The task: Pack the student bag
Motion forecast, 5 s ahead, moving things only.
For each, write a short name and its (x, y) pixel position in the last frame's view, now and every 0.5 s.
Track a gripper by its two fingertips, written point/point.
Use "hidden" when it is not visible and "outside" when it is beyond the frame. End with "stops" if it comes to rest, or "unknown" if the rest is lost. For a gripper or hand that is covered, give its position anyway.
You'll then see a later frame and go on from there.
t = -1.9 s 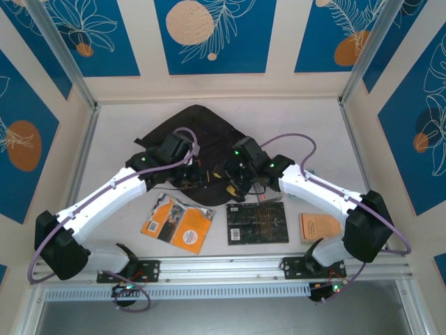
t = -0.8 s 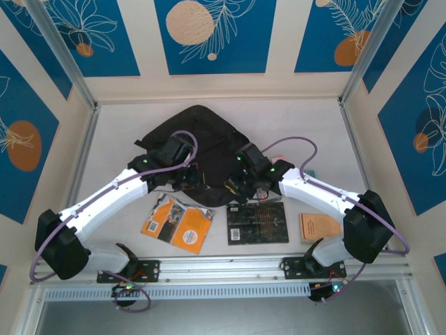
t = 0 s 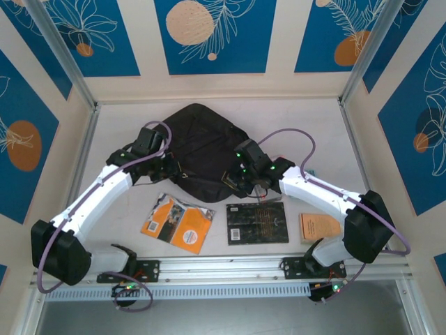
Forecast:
black backpack: (194, 151) (193, 150) (193, 149) (194, 152) (195, 155) (196, 158) (194, 157) (190, 155) (180, 157) (177, 163) (177, 164)
robot's left gripper: (178, 169)/(178, 169) (174, 164)/(174, 164) (178, 158)/(178, 158) (191, 166)/(191, 166) (202, 175)/(202, 175) (193, 171)/(193, 171) (183, 167)/(183, 167) (169, 162)/(169, 162) (148, 154)/(148, 154) (142, 167)/(152, 163) (166, 156)/(186, 164)
robot's right gripper: (227, 181)/(227, 182) (224, 177)/(225, 178) (224, 179)/(236, 184) (234, 177)/(245, 190) (227, 184)/(234, 194) (228, 191)/(228, 192) (225, 190)/(226, 191) (217, 184)/(233, 192) (236, 172)/(252, 179) (242, 179)/(259, 184) (237, 181)/(254, 184)

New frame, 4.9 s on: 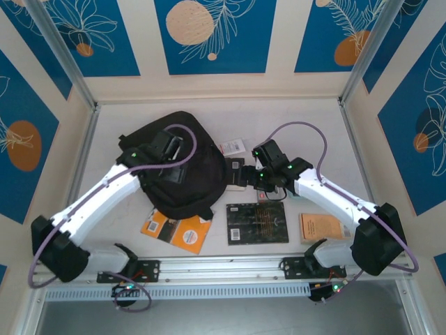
black backpack: (177, 164) (177, 164) (174, 158) (171, 151) (170, 145) (178, 149) (184, 153) (188, 157) stops
robot's left gripper: (163, 164)/(183, 170) (174, 155)/(191, 165) (172, 150)/(172, 150) (175, 146)/(175, 146) (169, 134)/(169, 134) (178, 135)/(178, 135) (183, 135)/(183, 135) (189, 139)/(189, 139) (190, 138)/(190, 138) (181, 140)/(187, 137) (190, 138)/(207, 135)
robot's right gripper: (238, 181)/(254, 185) (237, 179)/(255, 183) (236, 180)/(249, 183) (233, 176)/(244, 179) (219, 151)/(231, 156) (211, 133)/(224, 139) (225, 145)/(240, 150) (222, 146)/(235, 156) (220, 164)/(232, 171) (225, 165)/(225, 165) (218, 158)/(219, 158)

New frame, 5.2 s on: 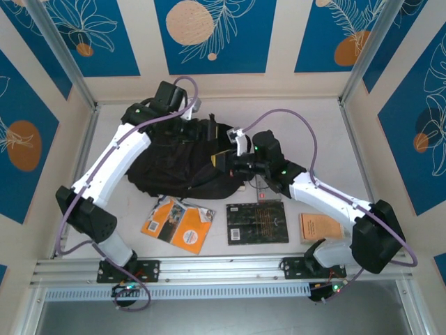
gray compass case: (268, 182) (268, 182) (268, 182) (268, 182) (268, 182) (268, 182) (260, 164) (239, 135) (213, 142) hidden hidden
robot's left gripper: (197, 137)/(215, 135) (209, 140)/(217, 138) (207, 139)/(207, 139) (192, 137)/(192, 137) (190, 138)/(190, 138) (191, 138)/(191, 138) (191, 134)/(191, 134) (191, 125)/(191, 125) (191, 118)/(191, 118) (190, 106)/(190, 106) (188, 122)/(188, 122)
robot's right gripper: (212, 159)/(213, 159) (207, 161)/(208, 160) (209, 162)/(219, 157) (246, 170)/(269, 173) (258, 180)/(282, 181) (256, 182)/(279, 183) (262, 172)/(280, 175) (237, 134)/(251, 140) (202, 137)/(217, 145) (181, 140)/(201, 153) (192, 141)/(212, 148)

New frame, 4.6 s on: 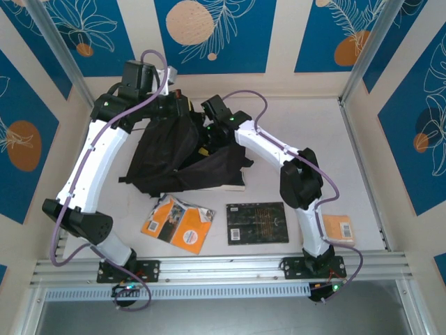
black backpack: (184, 150) (185, 156) (187, 161) (187, 161) (187, 161) (187, 160) (186, 159) (185, 158) (187, 162) stops
small pink box: hidden hidden (282, 163) (282, 163) (281, 165) (258, 163) (231, 159) (206, 156) hidden hidden hidden
robot's left gripper: (190, 105)/(190, 105) (188, 128)/(188, 128) (193, 140)/(193, 140) (193, 139)/(193, 139) (193, 139)/(193, 139) (193, 139)/(193, 139) (195, 129)/(195, 129) (193, 124)/(193, 124) (193, 128)/(193, 128) (190, 144)/(199, 141) (189, 146)/(200, 141)
robot's right gripper: (179, 139)/(198, 152) (199, 142)/(221, 148) (260, 149)/(283, 156) (269, 163)/(292, 164) (273, 167)/(288, 168) (274, 154)/(284, 156) (220, 133)/(229, 135) (194, 153)/(205, 157) (197, 152)/(207, 158) (194, 158)/(199, 160) (189, 158)/(194, 160)

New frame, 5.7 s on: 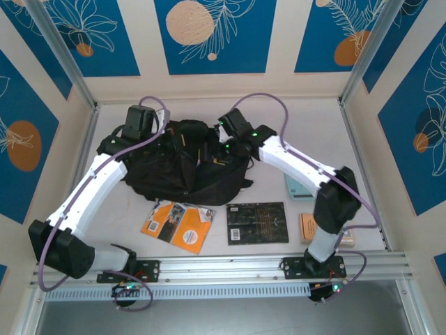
black backpack: (186, 163) (179, 154) (173, 154) (167, 155) stops
small pink box: (197, 161) (186, 159) (179, 159) (172, 160) stops
flat white and blue stationery packet: hidden (220, 151) (220, 151) (220, 151) (220, 151) (220, 151) (220, 151) (220, 151) (220, 151) (226, 148) (247, 144)
robot's left gripper: (183, 141)/(183, 141) (169, 121)/(169, 121) (167, 124)/(167, 124) (156, 121)/(156, 120) (152, 122)/(152, 122) (155, 124)/(156, 124) (157, 124)/(157, 124) (157, 124)/(157, 124) (158, 124)/(158, 124) (159, 124)/(159, 124) (163, 124)/(163, 124)
robot's right gripper: (203, 158)/(215, 161) (251, 169)/(266, 177) (257, 173)/(271, 182) (261, 163)/(271, 174) (259, 142)/(265, 151) (251, 138)/(257, 145) (244, 143)/(251, 150) (243, 142)/(249, 148) (236, 145)/(239, 148) (252, 146)/(252, 146) (262, 135)/(262, 135)

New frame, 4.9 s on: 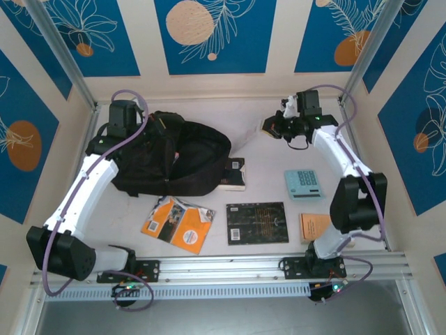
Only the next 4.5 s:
flat white and blue stationery packet: (244, 139) (254, 158) (260, 166) (259, 169) (248, 171) (237, 174) (236, 174) (236, 174) (237, 167) (249, 135)
robot's left gripper: (162, 124)/(162, 124) (163, 125)/(163, 124) (163, 125)/(163, 125) (164, 125)/(164, 125) (165, 125)/(165, 125) (168, 125)/(168, 125) (170, 126)/(170, 126) (170, 126)/(170, 126) (170, 126)/(170, 126) (172, 123)/(172, 123)
robot's right gripper: (261, 129)/(261, 129) (266, 144)/(266, 144) (271, 154)/(271, 154) (276, 156)/(276, 156) (274, 169)/(278, 171) (265, 170)/(278, 177) (227, 184)/(249, 174) (228, 183)/(244, 168) (236, 170)/(237, 169) (252, 140)/(254, 140)

